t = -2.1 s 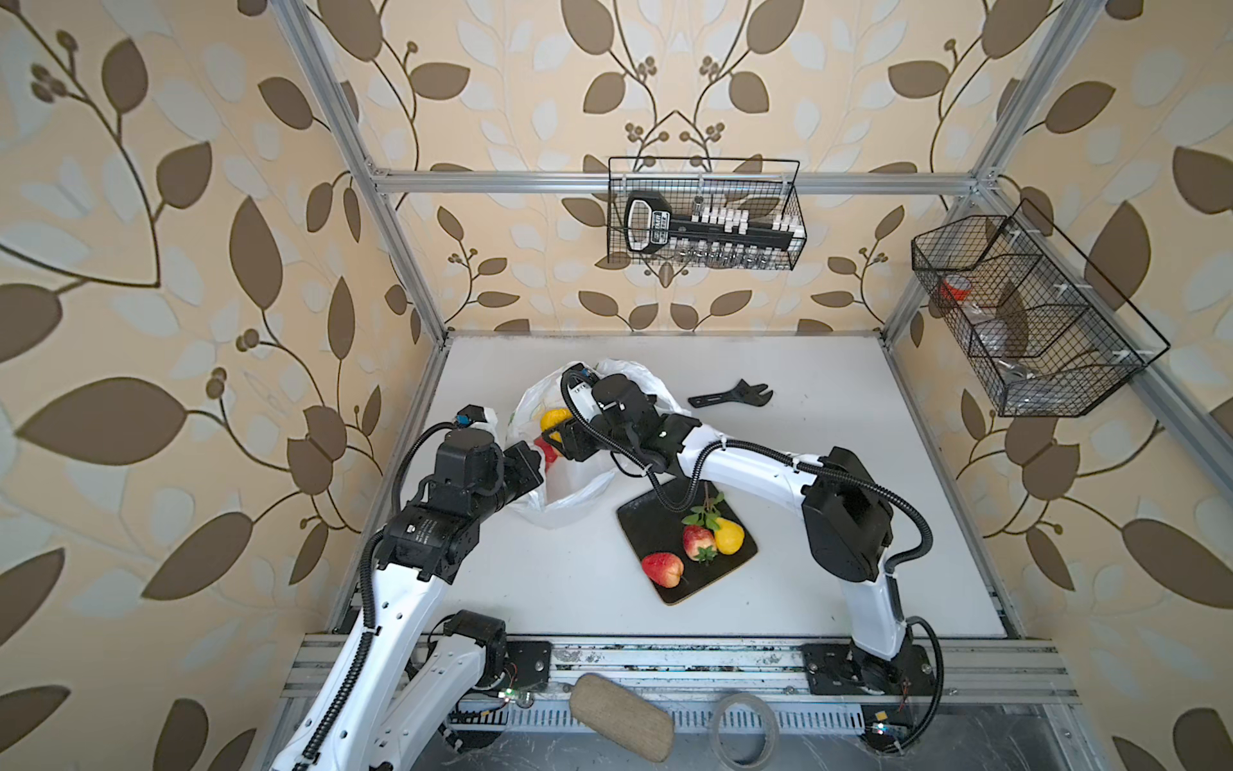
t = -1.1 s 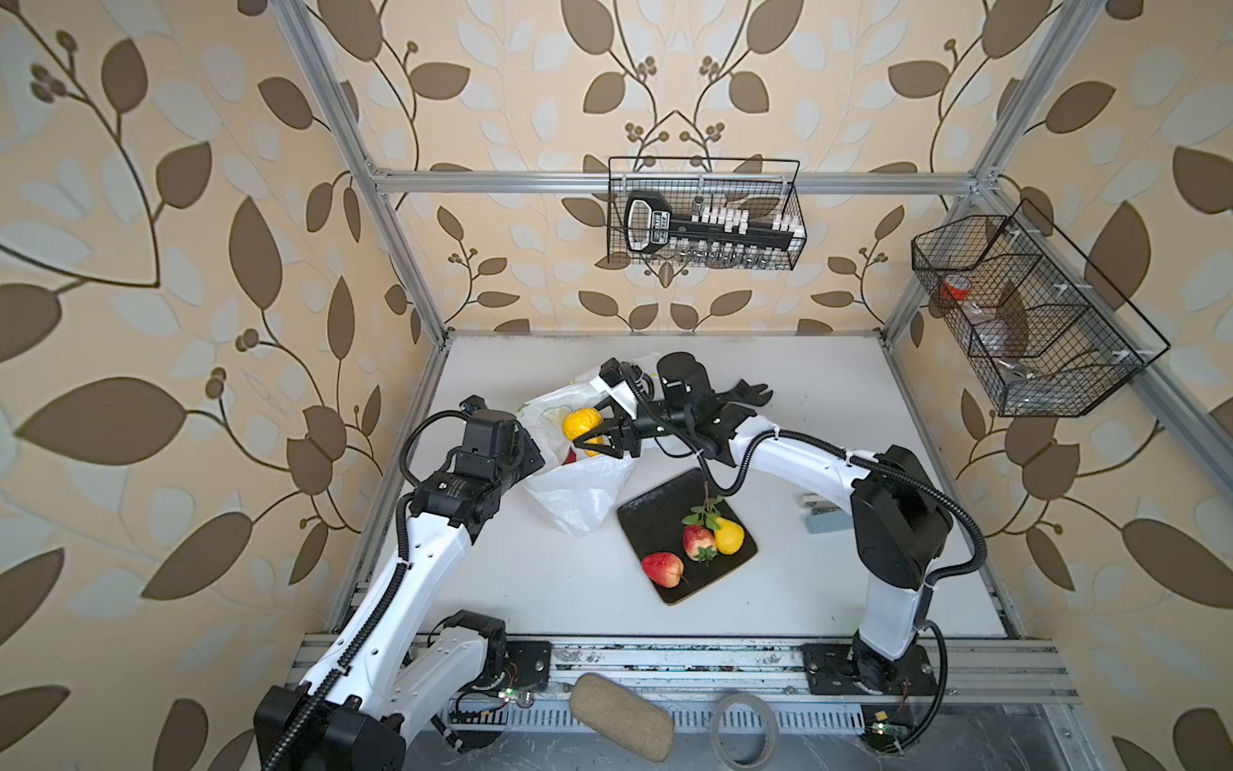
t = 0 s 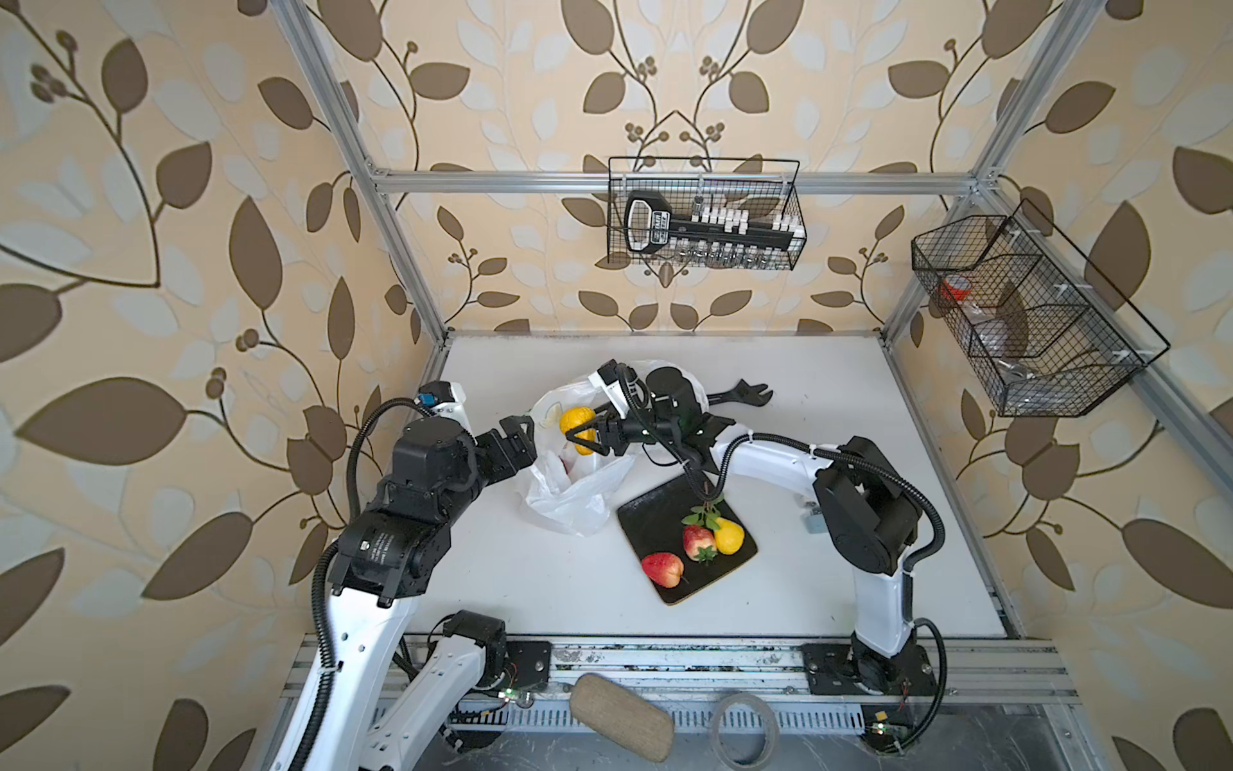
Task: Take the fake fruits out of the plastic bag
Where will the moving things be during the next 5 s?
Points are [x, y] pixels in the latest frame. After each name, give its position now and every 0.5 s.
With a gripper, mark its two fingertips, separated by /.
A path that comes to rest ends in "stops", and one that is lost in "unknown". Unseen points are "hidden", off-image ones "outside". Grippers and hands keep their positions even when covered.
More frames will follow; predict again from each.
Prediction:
white plastic bag: [597, 445] [588, 449] [588, 449] [587, 450] [581, 458] [568, 476] [568, 478] [569, 480] [575, 482] stops
yellow fake pear: [578, 428] [578, 436] [578, 439] [578, 440] [576, 441] [577, 441] [582, 438] [596, 441] [650, 469] [667, 498] [662, 521]
robot's left gripper: [483, 441]/[532, 421] [550, 431]/[574, 414] [554, 443]/[584, 419] [559, 441]/[584, 421] [557, 440]/[579, 424] [562, 437]/[582, 420] [566, 440]/[586, 423] [547, 425]/[585, 399] [500, 454]/[552, 436] [535, 490]/[587, 481] [530, 477]/[534, 476]
robot's right gripper: [568, 435]/[578, 422] [563, 445]/[572, 428] [559, 447]/[568, 429] [559, 449]/[567, 431] [558, 452]/[578, 423] [566, 449]/[589, 421] [564, 452]/[576, 436] [578, 449]/[590, 434] [634, 478]/[647, 461] [675, 520]/[690, 505] [655, 544]/[670, 526]

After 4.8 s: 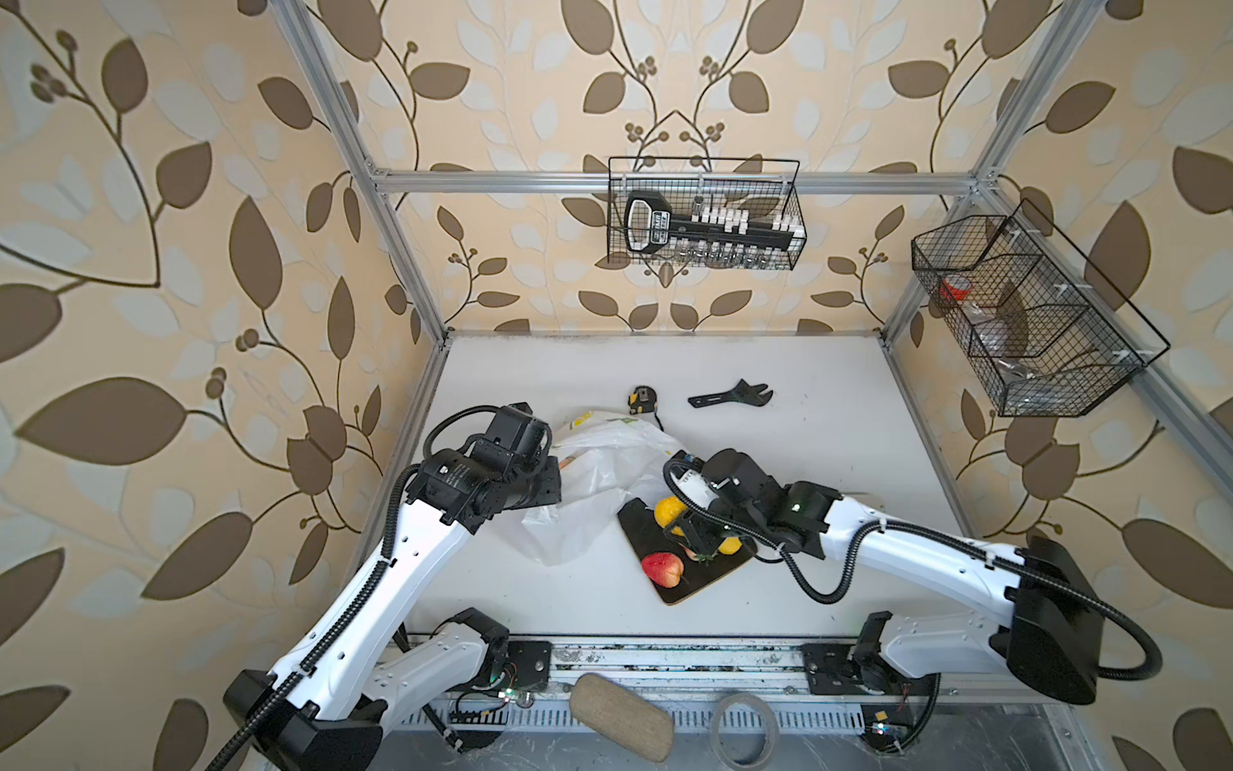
white plastic bag: [580, 482] [580, 484] [576, 484] [573, 484] [562, 481] [548, 483] [549, 481] [551, 478] [546, 467] [549, 449] [568, 427]
yellow fake pear: [672, 517] [647, 528] stops
red fake apple: [561, 463] [559, 465] [555, 466] [555, 469] hidden hidden [518, 472] [526, 466] hidden hidden hidden
robot's left gripper: [531, 484]/[559, 481] [528, 476]/[531, 476] [524, 481]/[526, 481] [530, 484]/[532, 483] [539, 477]/[541, 477] [543, 475]/[545, 475] [525, 483]/[527, 482] [507, 505]/[509, 504] [537, 466]/[538, 466] [577, 372]/[579, 372] [619, 346]/[620, 346]
robot's right gripper: [666, 533]/[682, 517] [646, 546]/[660, 528] [633, 538]/[659, 508] [571, 485]/[582, 476] [524, 476]/[547, 466] [505, 485]/[539, 469] [525, 482]/[544, 472] [560, 439]/[577, 433] [567, 437]/[593, 429] [613, 398]/[639, 396] [617, 377]/[642, 372]

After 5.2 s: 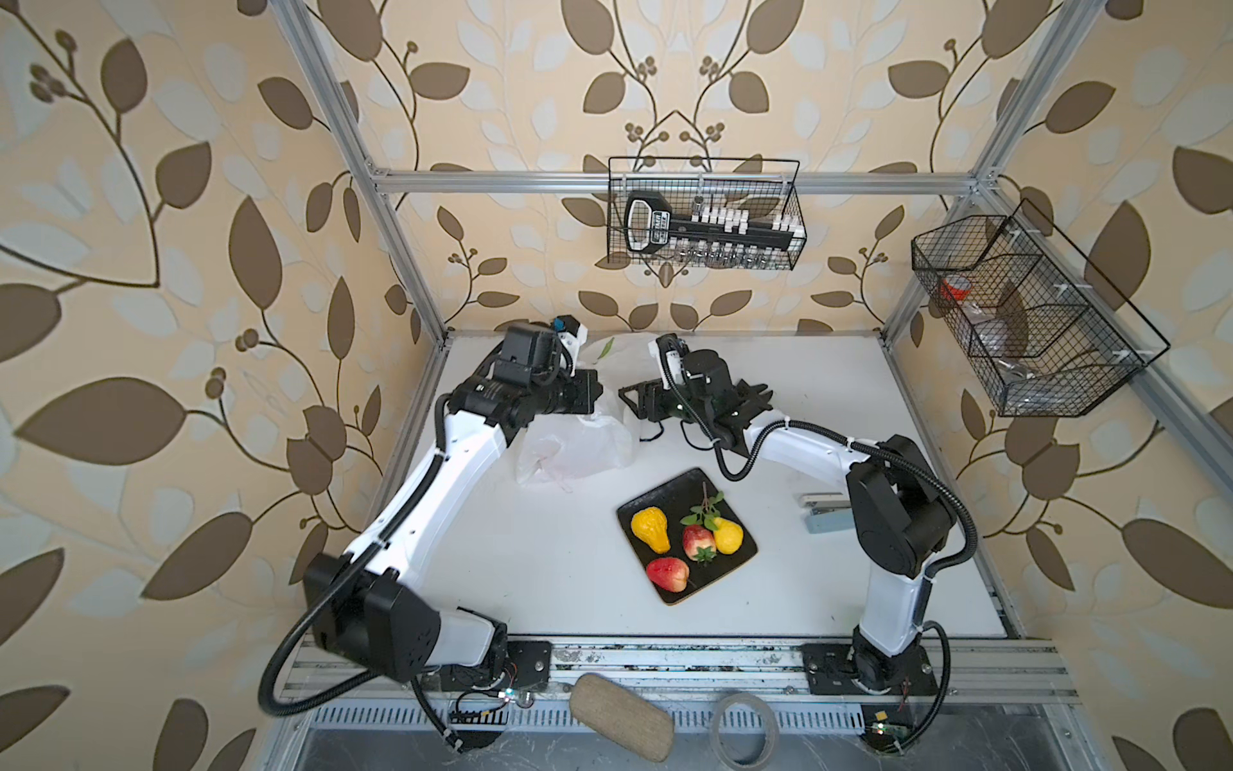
white plastic bag: [576, 418] [585, 427] [582, 441] [584, 455] [574, 455] [584, 443] stops
red fake apple: hidden hidden [566, 441] [553, 453] [562, 428] [559, 430] [559, 433] [559, 436] [563, 439] [572, 443] [590, 455]
robot's left gripper: [600, 389]/[601, 389] [562, 448]/[564, 448] [544, 460]/[546, 460] [533, 470]/[535, 470] [531, 472]/[533, 472] [539, 470]/[541, 470] [553, 471]/[555, 471] [556, 467]/[558, 467] [531, 463]/[533, 463] [523, 449]/[525, 448] [523, 446]/[525, 446]
robot's right gripper: [619, 393]/[642, 387] [597, 447]/[614, 429] [587, 462]/[590, 438] [566, 454]/[569, 428] [564, 440]/[585, 422] [560, 429]/[587, 427] [543, 419]/[571, 421] [548, 425]/[567, 427] [558, 432]/[575, 431] [566, 437]/[583, 430] [581, 450]/[595, 438]

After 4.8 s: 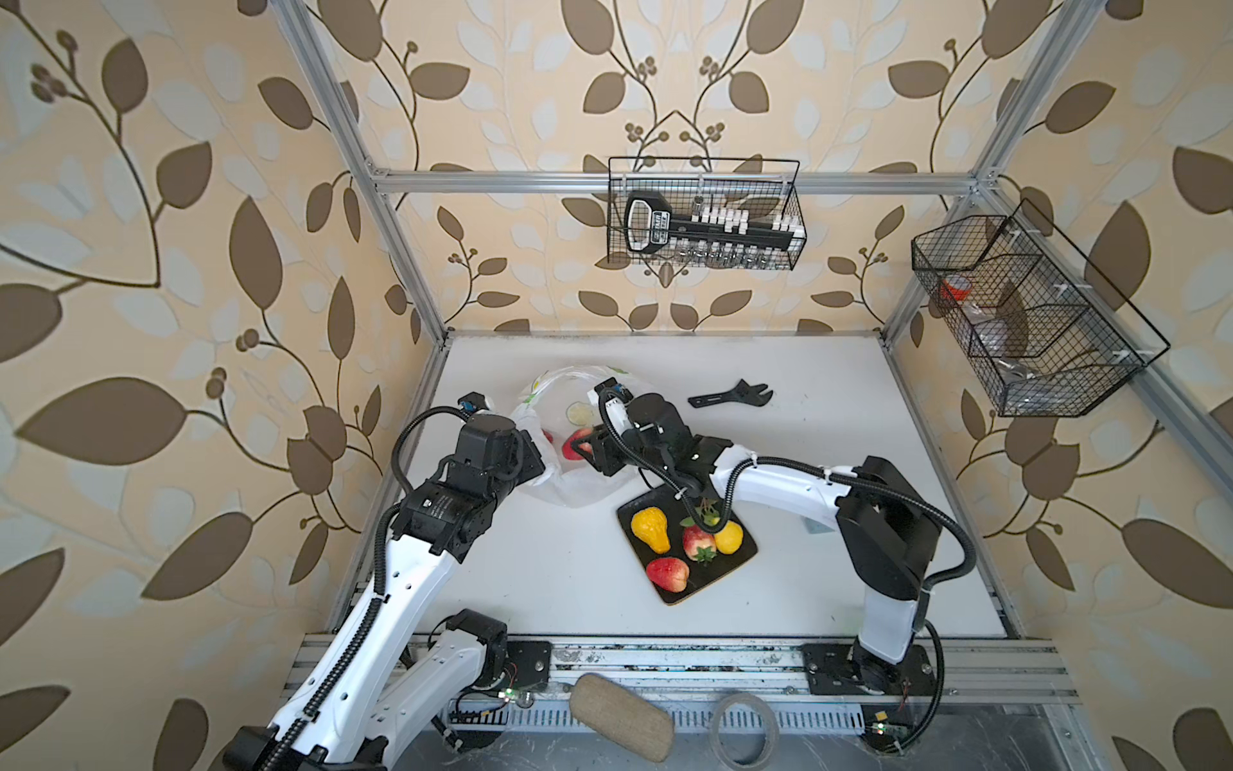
red fake apple: [578, 445] [615, 471] [680, 500] [676, 515] stops
robot's left gripper: [523, 447]/[525, 446] [523, 447]/[525, 446] [523, 448]/[525, 447] [526, 454]/[528, 453] [526, 457]/[528, 456] [522, 469]/[523, 468] [519, 485]/[522, 485] [519, 486]/[521, 485] [498, 493]/[526, 483] [449, 470]/[503, 438] [456, 445]/[481, 399]
robot's right gripper: [574, 444]/[589, 434] [607, 473]/[621, 459] [676, 499]/[696, 492] [672, 515]/[696, 506] [668, 501]/[704, 490] [605, 456]/[631, 442] [551, 465]/[570, 451] [565, 469]/[577, 446] [564, 452]/[575, 429] [546, 447]/[568, 430] [547, 460]/[571, 450]

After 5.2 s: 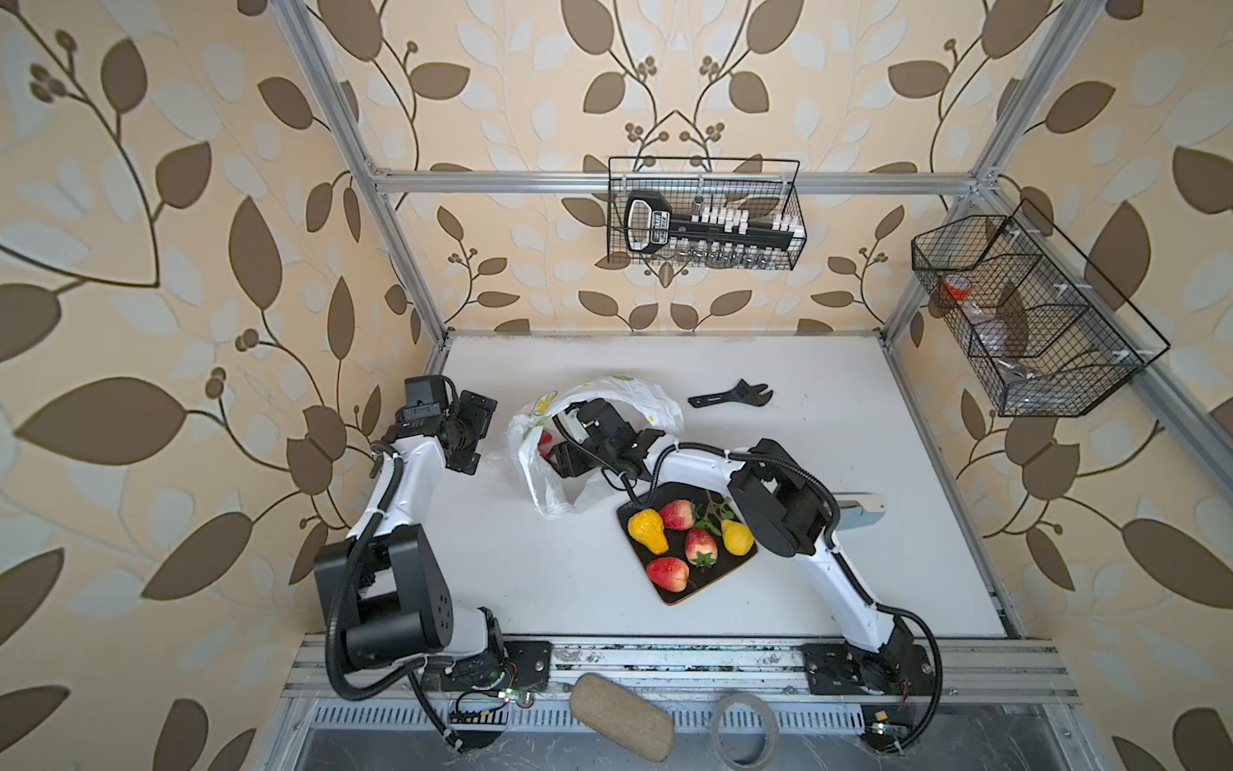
red fake strawberry: [547, 445] [553, 436] hidden hidden [600, 451] stops
robot's left gripper: [478, 452]/[492, 406] [506, 425]/[506, 423] [552, 369]/[553, 368] [547, 409]/[549, 408] [521, 425]/[553, 398] [509, 462]/[552, 435] [564, 493]/[615, 483] [573, 470]/[617, 461] [562, 459]/[612, 454] [554, 483]/[556, 483] [554, 495]/[555, 495]
robot's right gripper: [546, 459]/[570, 449] [548, 453]/[574, 442] [573, 423]/[602, 414] [579, 427]/[609, 418] [595, 442]/[624, 429] [595, 445]/[624, 431] [597, 446]/[626, 432] [599, 445]/[628, 432] [602, 445]/[631, 432] [611, 463]/[638, 447] [590, 454]/[620, 443]

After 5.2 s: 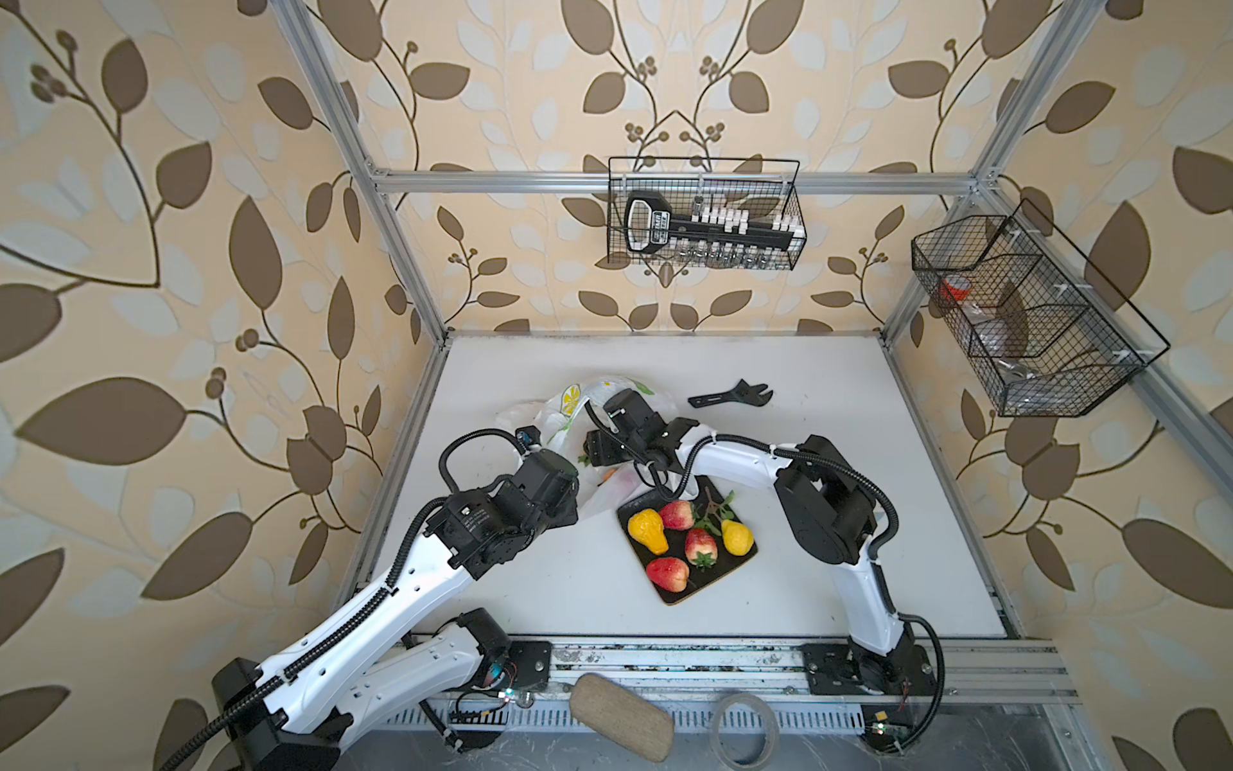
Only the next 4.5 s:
white plastic bag: [578, 443] [584, 441] [581, 439] [579, 437] [588, 431] [596, 427] [602, 426] stops
red fake strawberry: [597, 451] hidden hidden hidden hidden [588, 456] [579, 454] [636, 463] [678, 500] [682, 532]
robot's left gripper: [556, 494]/[558, 493] [557, 493]/[559, 493] [560, 493]/[562, 493] [552, 489]/[555, 488] [544, 463]/[546, 462] [549, 431]/[550, 430] [537, 425]/[538, 424] [545, 432]/[547, 431] stops
robot's right gripper: [586, 447]/[618, 440] [580, 444]/[608, 445] [577, 445]/[596, 446] [573, 427]/[591, 427] [577, 455]/[594, 450] [582, 463]/[597, 453] [569, 467]/[581, 453] [607, 477]/[617, 460] [678, 518]/[693, 508] [663, 534]/[685, 521]

